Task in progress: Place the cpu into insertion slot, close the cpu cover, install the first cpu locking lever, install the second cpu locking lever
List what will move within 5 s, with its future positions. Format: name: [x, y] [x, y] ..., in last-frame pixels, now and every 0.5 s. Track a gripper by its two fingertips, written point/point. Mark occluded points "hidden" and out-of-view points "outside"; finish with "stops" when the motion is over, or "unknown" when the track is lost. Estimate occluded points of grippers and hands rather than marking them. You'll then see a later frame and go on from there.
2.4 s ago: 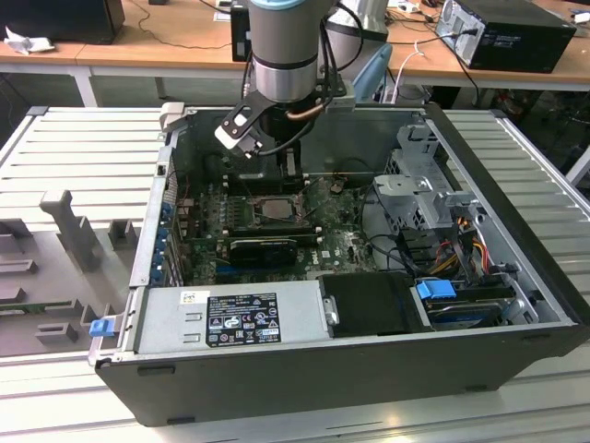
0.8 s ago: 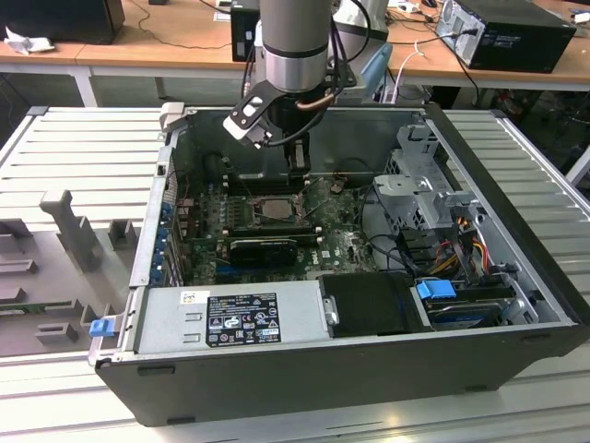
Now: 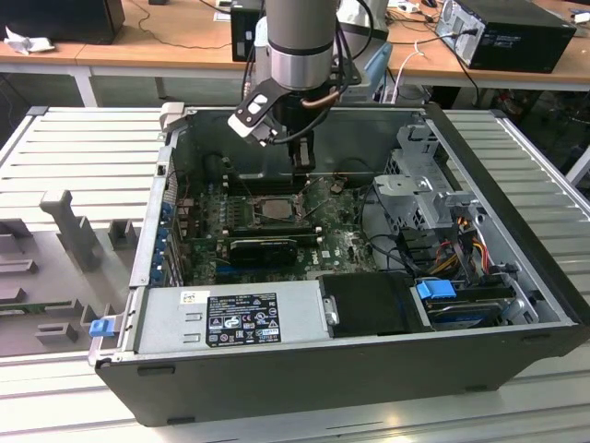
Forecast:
gripper: [299, 184]/[299, 184] [299, 183]/[299, 183] [299, 183]/[299, 183] [300, 182]/[300, 182] [302, 182]/[302, 182] [310, 182]/[310, 182] [317, 182]/[317, 181] [326, 182]/[326, 181] [333, 183]/[333, 183] [340, 185]/[339, 185] [338, 192]/[338, 192]

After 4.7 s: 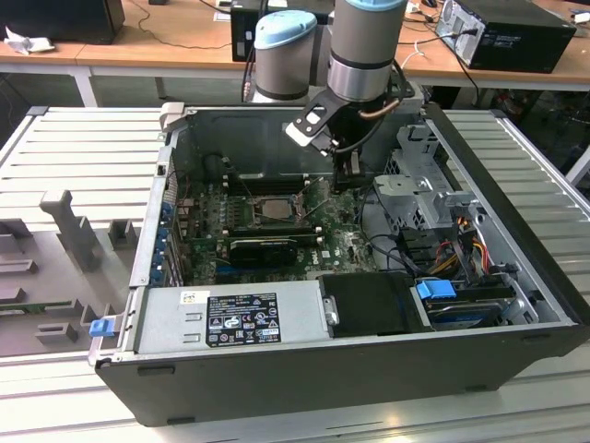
gripper: [340, 189]/[340, 188] [334, 194]/[334, 193] [332, 194]/[332, 193] [330, 194]/[330, 193] stops

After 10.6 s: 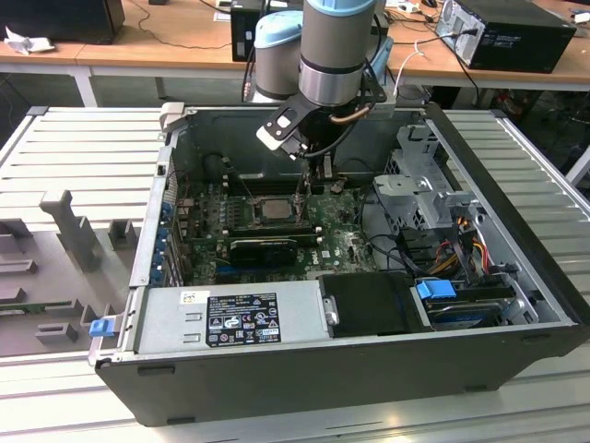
metal CPU socket cover: [301, 195] [301, 195] [301, 195] [301, 195] [300, 195] [299, 195] [298, 195] [291, 200] [280, 208] stops
gripper: [316, 194]/[316, 194] [315, 194]/[315, 194] [315, 194]/[315, 194] [315, 194]/[315, 194] [313, 194]/[313, 194] [312, 194]/[312, 194] [311, 194]/[311, 194] [308, 194]/[308, 194] [302, 196]/[302, 196] [290, 201]/[290, 201] [282, 202]/[282, 202]

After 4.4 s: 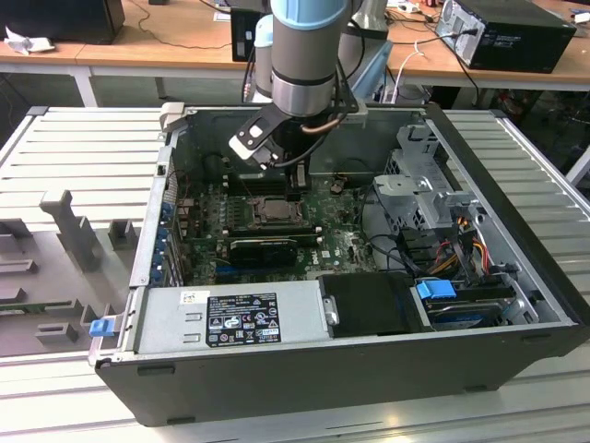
gripper: [295, 201]/[295, 201] [283, 202]/[283, 202] [280, 202]/[280, 202] [278, 202]/[278, 202] [277, 202]/[277, 201] [278, 200]/[278, 200] [278, 199]/[278, 199] [278, 198]/[278, 197] [278, 195]/[278, 195] [278, 189]/[278, 189] [279, 180]/[279, 180]

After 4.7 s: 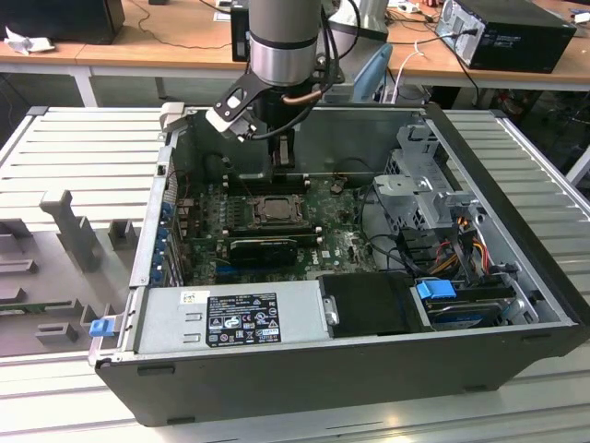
gripper: [278, 186]/[278, 185] [279, 176]/[279, 176] [279, 174]/[279, 174] stops

